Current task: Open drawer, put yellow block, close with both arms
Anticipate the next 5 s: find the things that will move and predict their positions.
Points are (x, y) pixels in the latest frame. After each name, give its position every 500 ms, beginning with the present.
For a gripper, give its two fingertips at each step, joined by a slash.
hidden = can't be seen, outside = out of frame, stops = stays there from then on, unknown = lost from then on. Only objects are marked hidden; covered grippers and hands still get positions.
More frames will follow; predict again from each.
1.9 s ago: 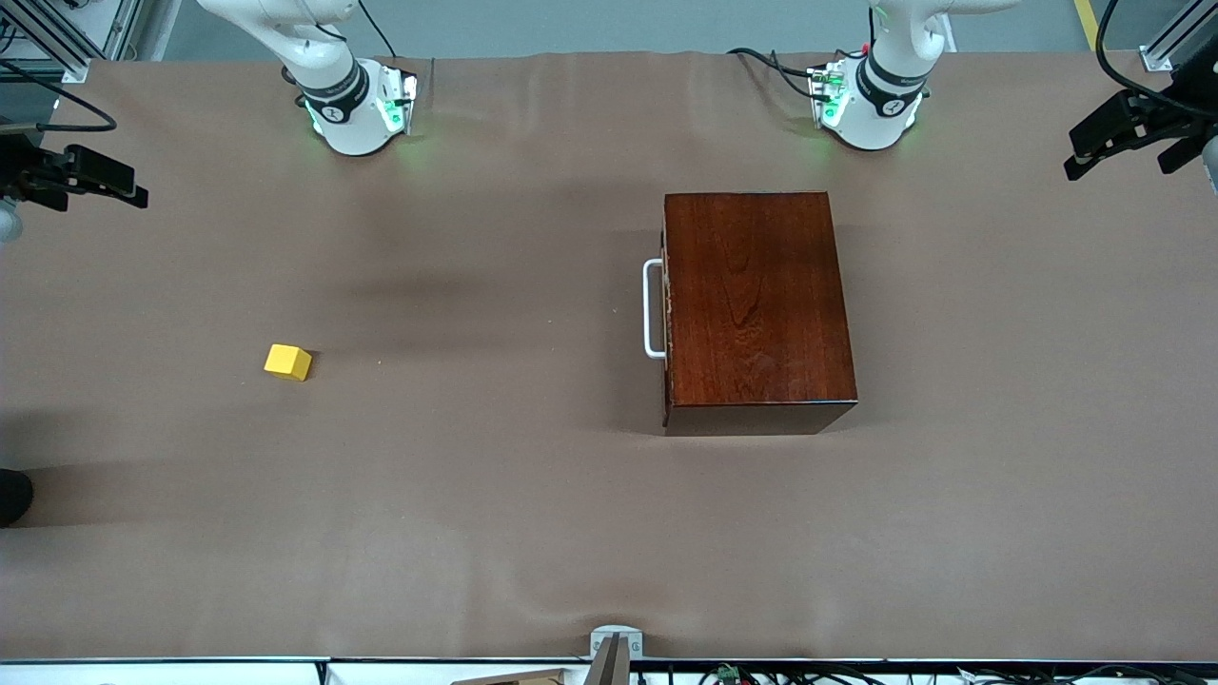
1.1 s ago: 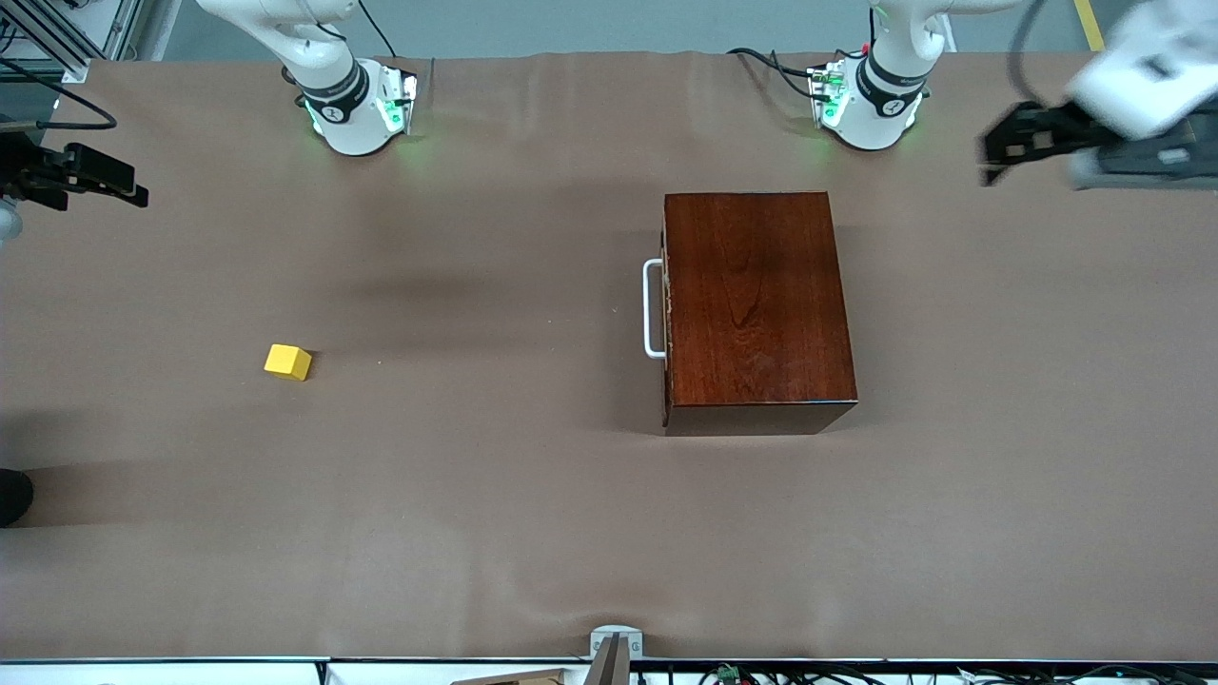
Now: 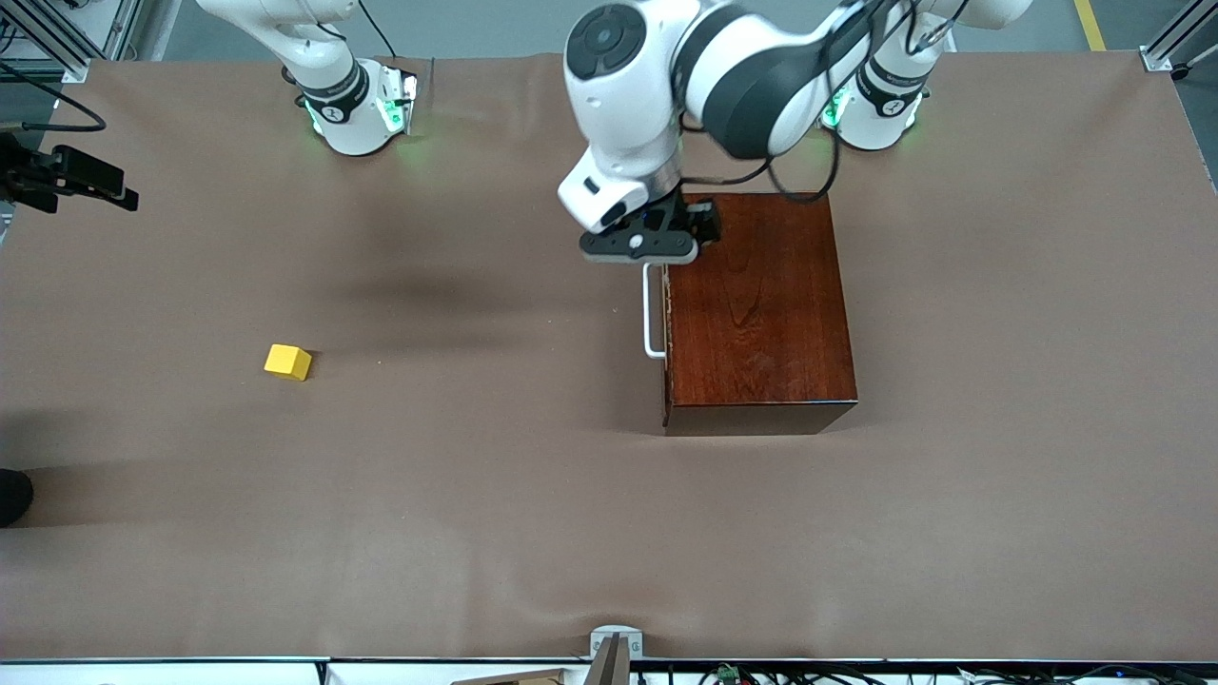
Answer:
wooden drawer with white handle: (738, 310) (738, 310) (738, 310) (738, 310) (726, 310) (696, 311) (662, 312) (648, 312) stops
robot's left gripper: (633, 249)/(697, 250) (583, 294)/(638, 282) (598, 313)/(650, 297) (605, 319)/(654, 304) (589, 325)/(638, 310) (546, 325)/(597, 309) (517, 321)/(569, 308) (500, 321)/(552, 308) (523, 324)/(576, 305) (617, 305)/(683, 279) (761, 277)/(833, 244)
robot's right gripper: (60, 205)/(135, 203) (60, 205)/(135, 203) (61, 205)/(136, 203) (62, 206)/(136, 203) (60, 205)/(135, 203) (59, 205)/(133, 203) (56, 205)/(130, 203) (48, 206)/(123, 205) (32, 226)/(107, 229) (52, 265)/(125, 268) (71, 305)/(142, 308)

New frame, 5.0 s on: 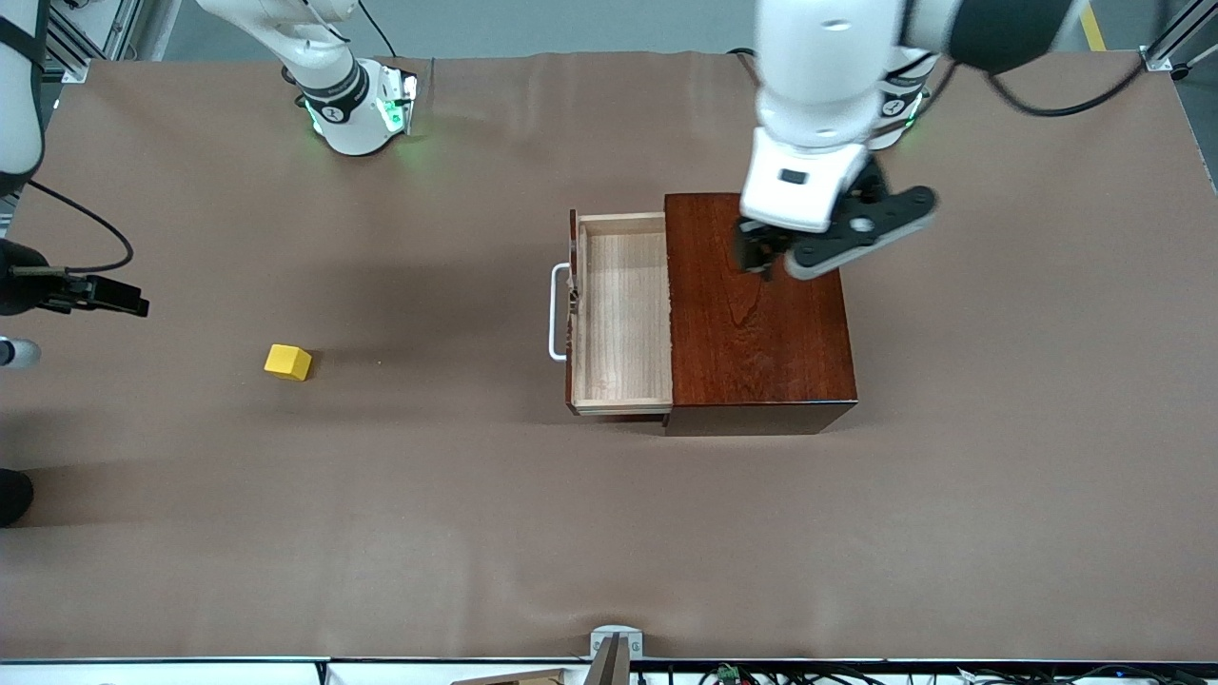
yellow block: (287, 362) (287, 362) (287, 362) (287, 362) (287, 362) (287, 362) (287, 362) (287, 362) (295, 351) (295, 327) (301, 295)
robot's left gripper: (767, 275)/(840, 243) (923, 254)/(1010, 233) (1010, 241)/(1099, 224) (1062, 230)/(1153, 219) (1073, 235)/(1167, 227) stops
robot's right gripper: (72, 306)/(143, 309) (101, 322)/(164, 328) (141, 334)/(199, 339) (183, 350)/(236, 353) (213, 362)/(263, 365) (243, 372)/(290, 375) (256, 361)/(300, 365) (271, 360)/(298, 363) (283, 351)/(310, 355) (281, 325)/(309, 331) (282, 292)/(312, 301)

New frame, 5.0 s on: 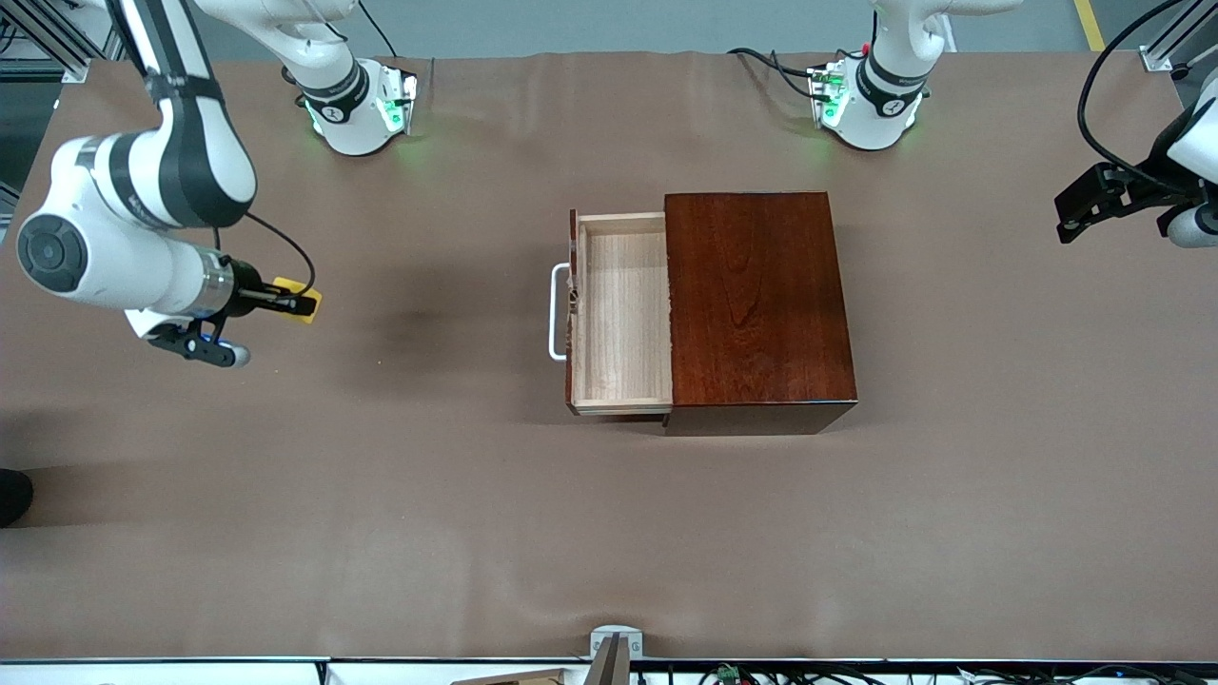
yellow block: (295, 299) (358, 261) (414, 240) (483, 252) (551, 265) (583, 270) (604, 281) (610, 290) stops
robot's left gripper: (1065, 236)/(1158, 230) (1064, 238)/(1156, 231) (1057, 252)/(1149, 246) (1057, 255)/(1148, 249) (1039, 254)/(1129, 251) (942, 269)/(1025, 267) (838, 294)/(914, 294) (748, 321)/(817, 317) (691, 315)/(756, 304) (650, 307)/(706, 280) (604, 319)/(649, 282)
robot's right gripper: (281, 296)/(311, 304) (344, 258)/(373, 276) (404, 234)/(426, 260) (473, 232)/(487, 264) (546, 253)/(551, 287) (584, 256)/(589, 289) (605, 267)/(611, 298) (610, 278)/(616, 308) (605, 281)/(611, 323) (581, 270)/(592, 324) (522, 268)/(536, 328)

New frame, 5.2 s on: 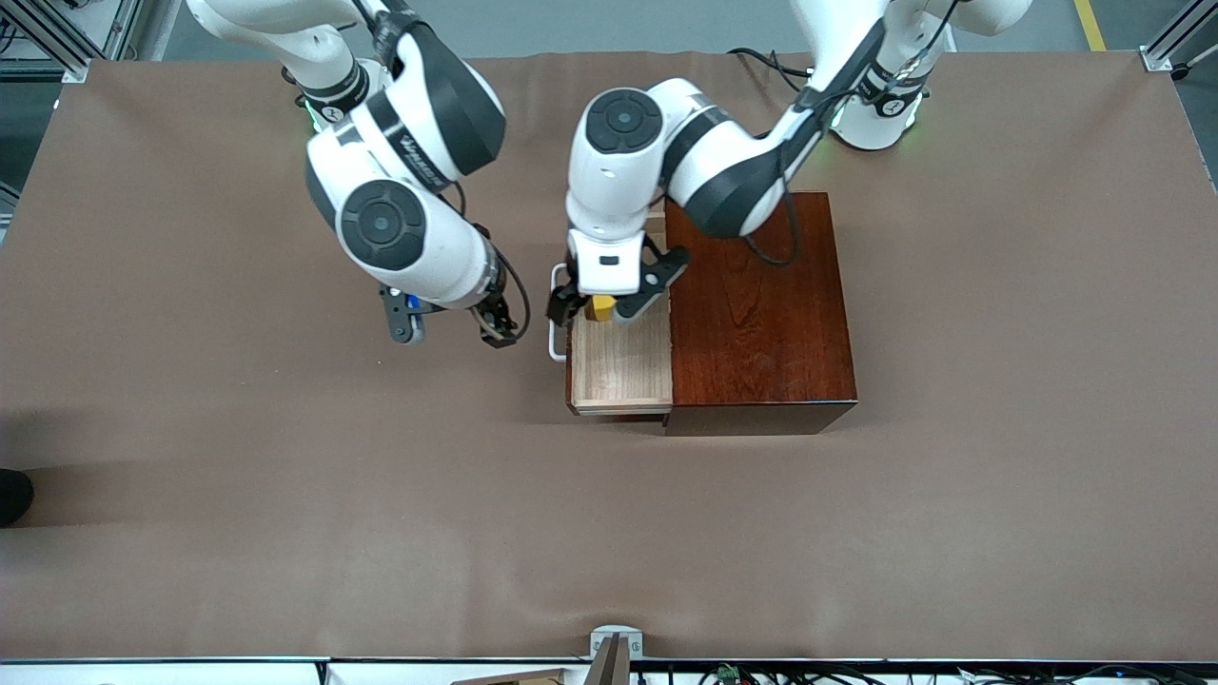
yellow block: (607, 299) (607, 299) (607, 299) (609, 299) (621, 298) (643, 297) hidden hidden hidden hidden hidden
wooden drawer with white handle: (647, 312) (647, 312) (647, 312) (649, 312) (662, 312) (687, 312) (724, 310) (738, 310) stops
robot's left gripper: (564, 324)/(604, 285) (511, 344)/(541, 304) (502, 357)/(526, 318) (516, 361)/(538, 322) (539, 363)/(557, 320) (567, 362)/(582, 316) (631, 359)/(640, 309) (629, 356)/(640, 306) (641, 344)/(671, 292) (766, 338)/(815, 287) (930, 301)/(997, 258)
robot's right gripper: (493, 263)/(509, 324) (412, 256)/(435, 319) (313, 244)/(347, 305) (235, 246)/(278, 299) (134, 247)/(194, 279) (77, 242)/(147, 254) (65, 239)/(134, 244) stops

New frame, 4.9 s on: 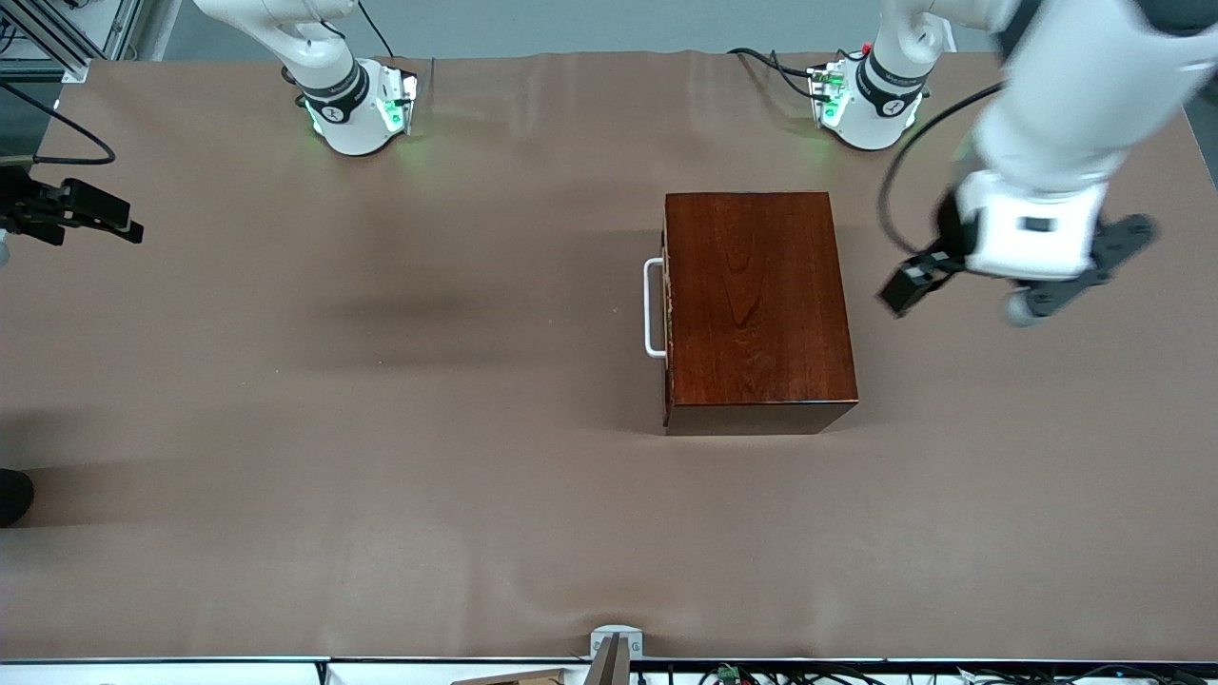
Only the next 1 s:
robot's left gripper: (893, 312)/(955, 267) (1047, 270)/(1129, 243) (1097, 224)/(1187, 214)

